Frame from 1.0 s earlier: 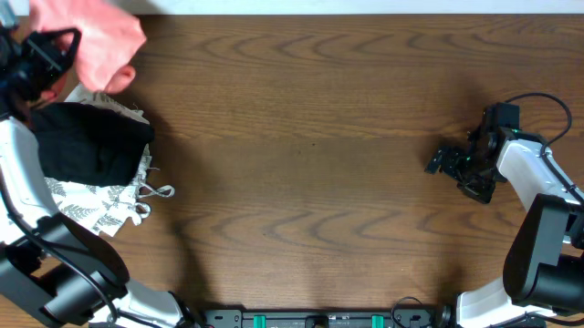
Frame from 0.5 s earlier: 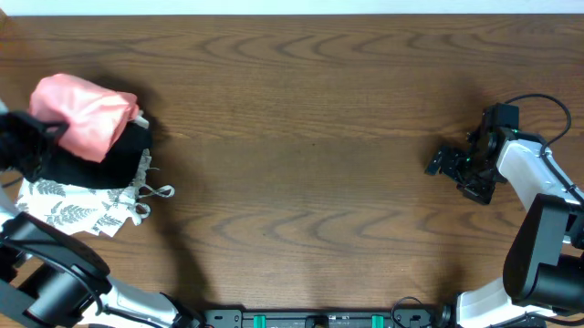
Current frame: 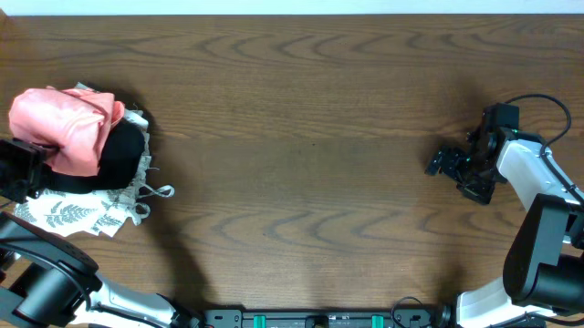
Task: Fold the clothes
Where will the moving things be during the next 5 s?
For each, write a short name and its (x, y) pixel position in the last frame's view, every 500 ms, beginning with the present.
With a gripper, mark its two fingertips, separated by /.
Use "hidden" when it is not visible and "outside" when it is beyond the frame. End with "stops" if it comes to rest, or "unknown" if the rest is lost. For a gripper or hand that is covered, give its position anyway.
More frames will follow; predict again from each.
pink folded garment: (67, 128) (71, 122) (76, 121) (82, 128) (83, 121) stops
robot's left gripper: (54, 173)/(60, 151) (5, 156)/(19, 126) (37, 87)/(38, 86) (86, 122)/(86, 121) (16, 110)/(39, 91) (86, 149)/(128, 139) (88, 149)/(142, 142) stops
robot's right gripper: (427, 171)/(462, 192) (427, 171)/(462, 193) (427, 172)/(462, 194) (427, 173)/(461, 196) (430, 140)/(463, 153) (442, 108)/(489, 101) (438, 125)/(484, 118) (437, 132)/(482, 127) (461, 152)/(521, 151) (430, 205)/(484, 195) (408, 220)/(455, 207)

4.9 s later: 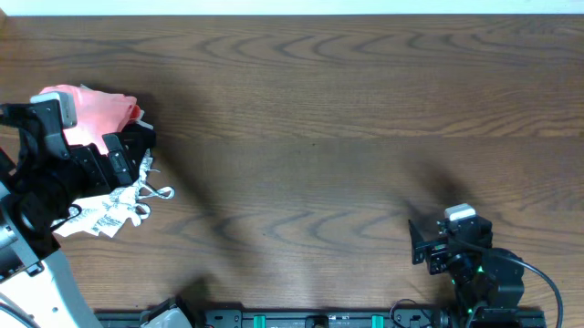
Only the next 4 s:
robot's left gripper: (88, 149)/(141, 142) (88, 149)/(141, 142) (90, 148)/(143, 142) (119, 153)/(181, 165) (175, 168)/(224, 191) (200, 200)/(242, 223) (205, 204)/(245, 227) stops

